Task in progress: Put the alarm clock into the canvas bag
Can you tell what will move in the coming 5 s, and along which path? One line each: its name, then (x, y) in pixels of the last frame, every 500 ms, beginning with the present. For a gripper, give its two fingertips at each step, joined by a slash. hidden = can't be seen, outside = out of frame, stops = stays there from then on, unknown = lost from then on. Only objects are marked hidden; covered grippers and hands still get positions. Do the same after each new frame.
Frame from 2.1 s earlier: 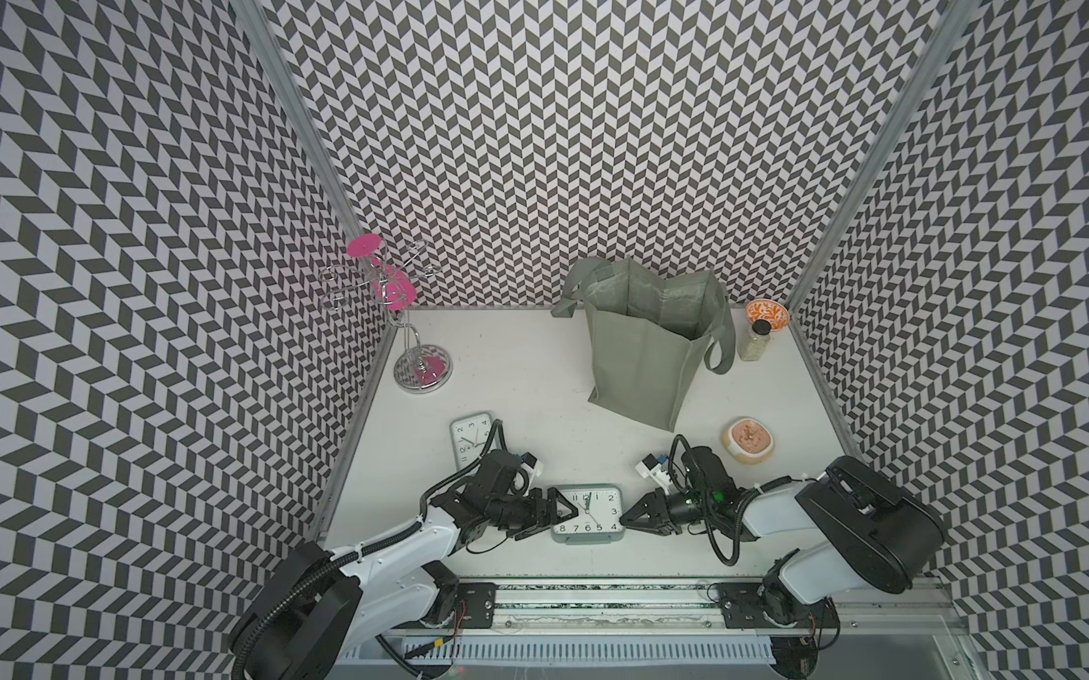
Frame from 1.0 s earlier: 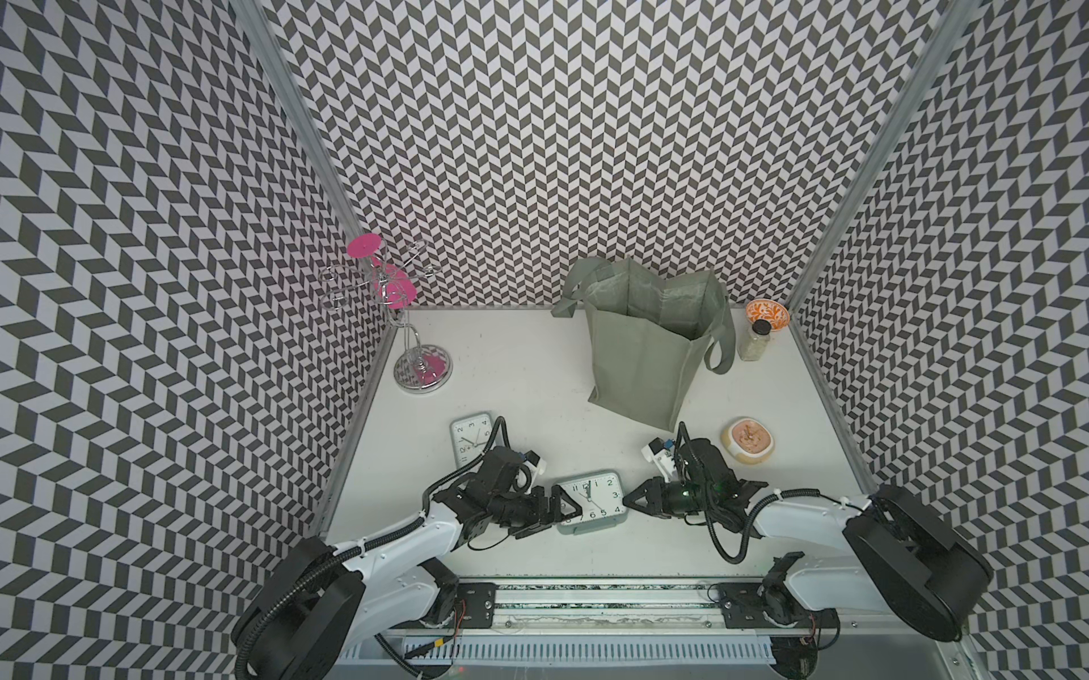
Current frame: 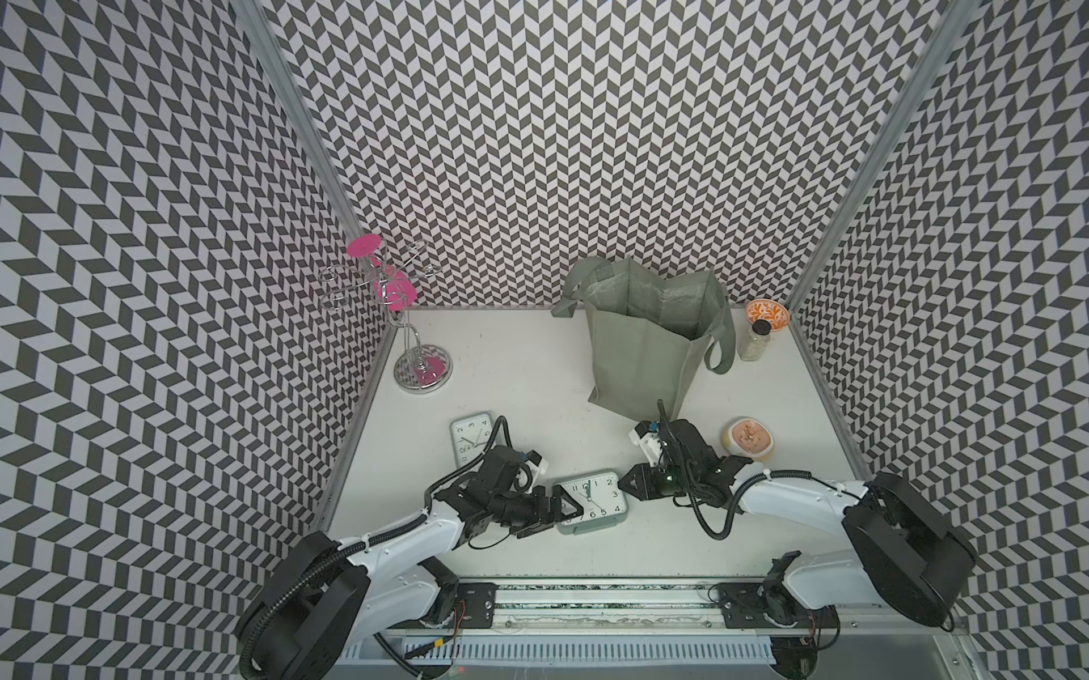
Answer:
robot's left gripper: (553, 523)/(582, 512) (553, 524)/(581, 512) (554, 524)/(582, 512) (559, 509)/(588, 499) (566, 489)/(595, 480) (552, 504)/(581, 494) (559, 513)/(584, 500) (565, 514)/(588, 501) (575, 510)/(594, 497) stops
robot's right gripper: (619, 486)/(624, 486) (619, 481)/(621, 481) (638, 495)/(639, 495) (632, 478)/(647, 476) (635, 487)/(651, 486) stops

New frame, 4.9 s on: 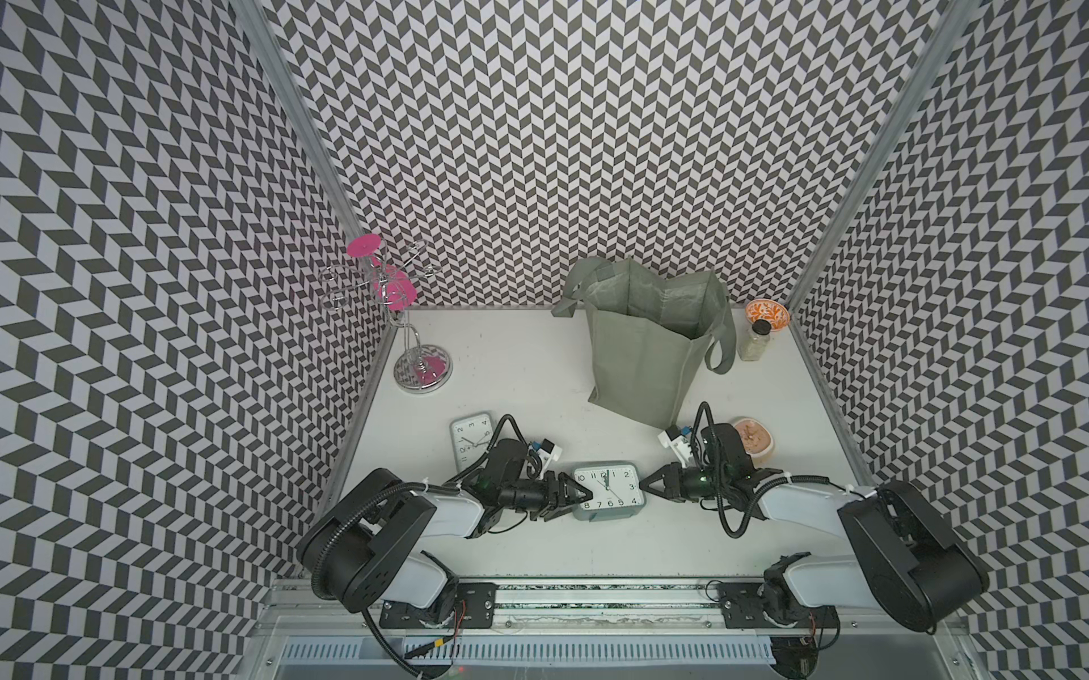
green rectangular alarm clock: (606, 490) (607, 488) (613, 430) (598, 374) (580, 343) (580, 332) (584, 321) (602, 320) (622, 330) (650, 344) (657, 351)
robot's left gripper: (582, 506)/(593, 497) (585, 503)/(593, 496) (585, 442)/(594, 441) (570, 386)/(582, 388) (552, 354)/(565, 356) (554, 351)/(567, 352) (549, 327)/(562, 328) (565, 321)/(577, 325) (594, 340)/(608, 346) (631, 348)/(645, 354) (627, 342)/(655, 353)
robot's right gripper: (641, 487)/(643, 487) (642, 485)/(651, 488) (675, 390)/(698, 390) (691, 272)/(728, 262) (663, 266)/(687, 244) (663, 287)/(678, 267) (675, 274)/(676, 273) (662, 273)/(664, 272) (662, 281)/(663, 280) stops

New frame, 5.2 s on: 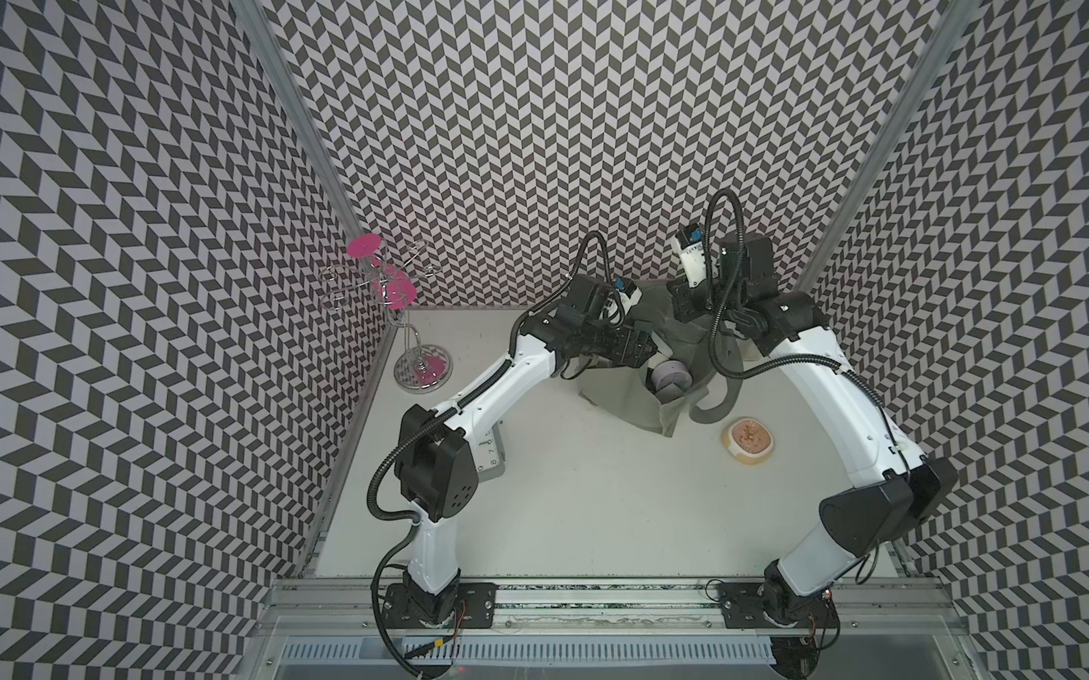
grey rectangular alarm clock: (478, 447) (478, 447) (478, 447) (478, 447) (478, 447) (482, 445) (499, 437) stops
robot's left gripper: (620, 336)/(654, 348) (508, 317)/(549, 318) (462, 375)/(502, 364) (434, 423)/(469, 402) (446, 447)/(477, 421) (457, 459)/(484, 432) (485, 449)/(510, 430) (479, 459)/(496, 439) (479, 449)/(492, 433) stops
robot's right gripper: (671, 284)/(673, 283) (702, 283)/(704, 283) (701, 277)/(732, 272) (603, 337)/(633, 313) (530, 418)/(558, 394) (535, 451)/(563, 431) (542, 444)/(564, 434) (514, 418)/(529, 407) (508, 416)/(516, 410) stops

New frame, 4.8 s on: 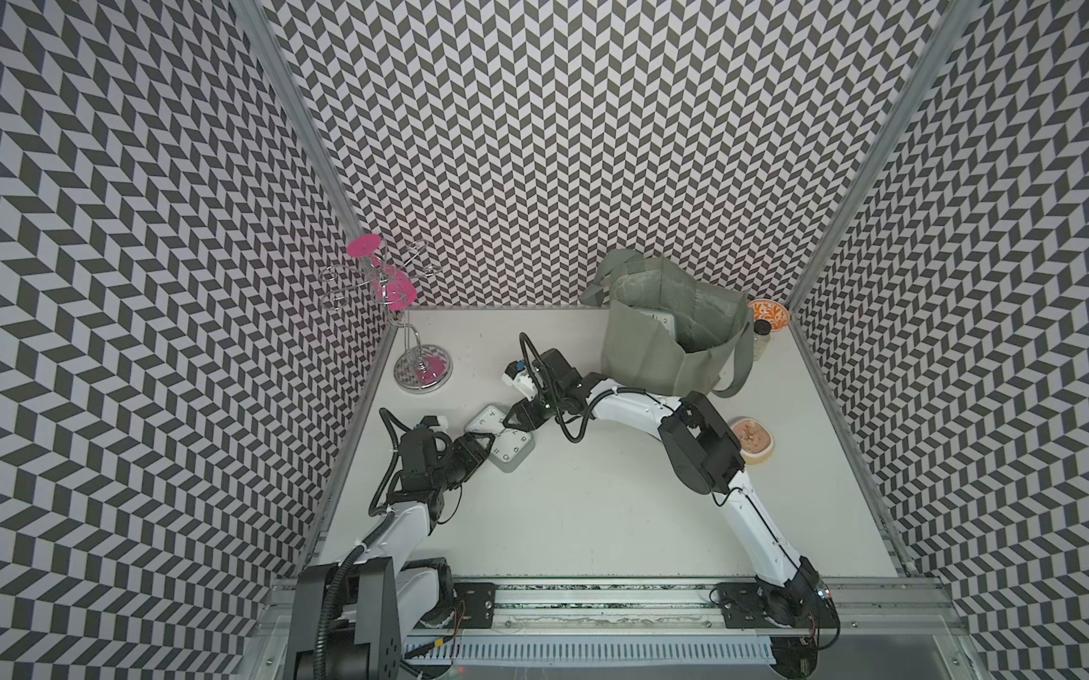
grey rectangular alarm clock: (500, 437) (502, 439) (504, 435) (503, 437) (504, 439) (509, 435) (509, 436) (507, 436) (528, 401) (590, 337) (651, 274)
robot's left gripper: (481, 450)/(493, 436) (486, 454)/(497, 441) (489, 450)/(496, 443) (487, 451)/(492, 446) (493, 458)/(497, 454) (492, 458)/(498, 451) (492, 461)/(500, 453) (492, 461)/(501, 452) (513, 423)/(528, 415) (574, 320)/(598, 325) (604, 278)/(628, 281)
robot's right gripper: (504, 424)/(514, 417) (513, 428)/(519, 423) (513, 422)/(518, 419) (507, 421)/(512, 418) (485, 452)/(490, 447) (494, 429)/(517, 408) (492, 446)/(519, 423) (494, 438)/(508, 426) (514, 394)/(530, 382) (636, 258)/(659, 252) (680, 244)/(702, 241)

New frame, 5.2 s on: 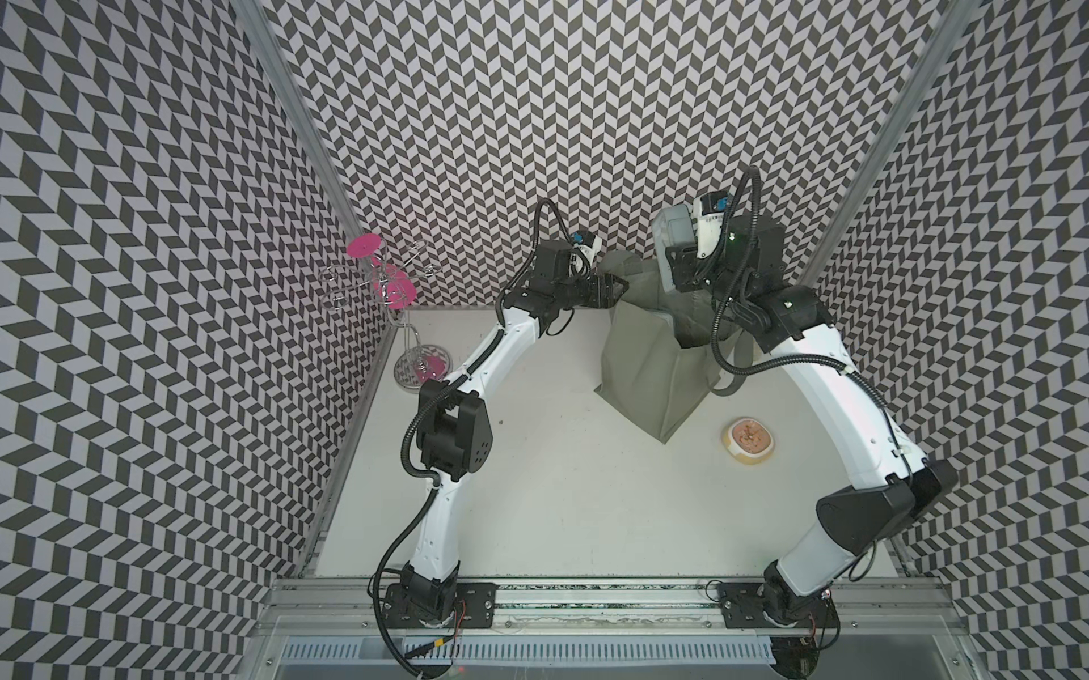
green rectangular alarm clock: hidden hidden hidden hidden hidden (653, 331) (651, 331) (630, 330) (567, 331) hidden hidden
grey rectangular alarm clock: (676, 248) (676, 260) (670, 289) (672, 313) (679, 331) (684, 335) (684, 336) (673, 339) (607, 331) stops
olive green canvas bag: (670, 342) (670, 342) (669, 343) (669, 344) (670, 345) (670, 345) (669, 345) (651, 344) (590, 337) (585, 343) (584, 343)
robot's left gripper: (606, 283)/(629, 285) (618, 286)/(628, 288) (624, 288)/(624, 288) (620, 288)/(620, 288) (617, 288)/(617, 288) (618, 289)/(618, 289) (618, 292)/(619, 292) (608, 295)/(608, 295) (552, 307)/(552, 307) (528, 278)/(561, 282) (669, 353)/(697, 380)
robot's right gripper: (670, 249)/(691, 246) (668, 261)/(688, 256) (666, 286)/(685, 280) (647, 324)/(662, 318) (645, 321)/(676, 314) (713, 287)/(762, 285) (742, 334)/(776, 344) (716, 311)/(718, 312) (653, 296)/(655, 296) (670, 292)/(705, 295) (748, 396)/(783, 417)

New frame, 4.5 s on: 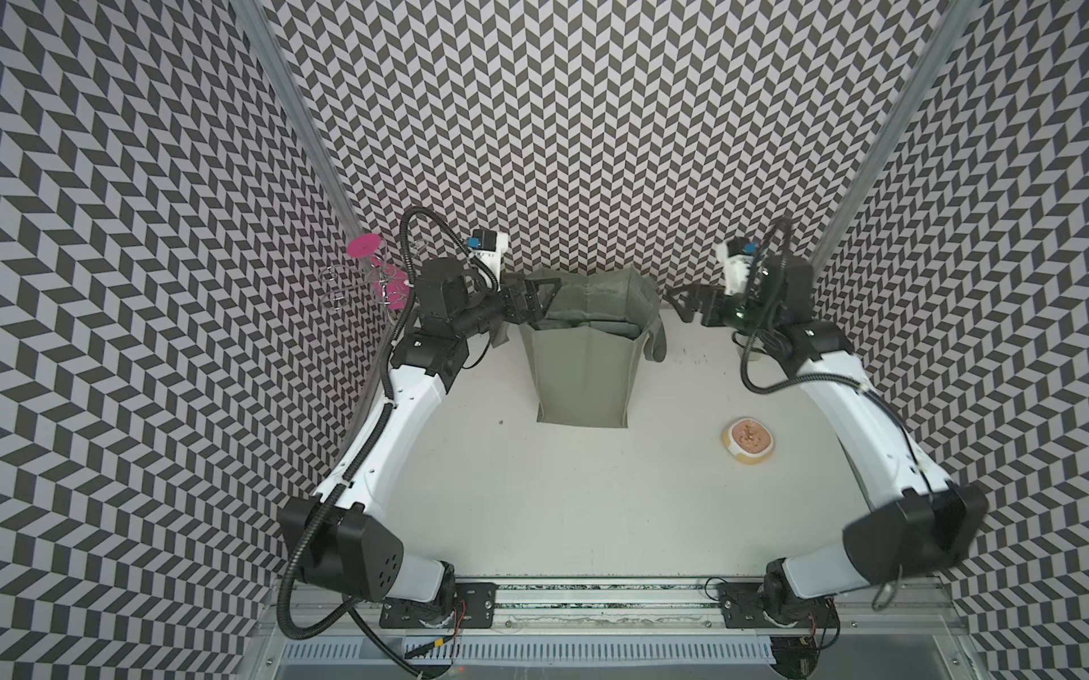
round orange alarm clock: (749, 440) (739, 445) (729, 450) (720, 456) (698, 471) (694, 472) (670, 482) (662, 485) (661, 484) (662, 481) (664, 476)
robot's left gripper: (528, 278)/(561, 282) (669, 353)/(697, 380) (687, 409)/(712, 429) (653, 446)/(682, 464) (636, 470)/(664, 485) (653, 468)/(677, 477) (638, 467)/(664, 473) (632, 485)/(654, 487) (635, 494)/(652, 493) (642, 492)/(654, 492) (645, 491)/(657, 490)
robot's right gripper: (670, 292)/(705, 295) (748, 396)/(783, 417) (743, 399)/(777, 416) (698, 419)/(728, 430) (694, 416)/(722, 429) (701, 454)/(727, 473) (664, 458)/(683, 467) (679, 465)/(698, 477) (671, 484)/(684, 495) (663, 481)/(673, 492) (660, 480)/(667, 490)

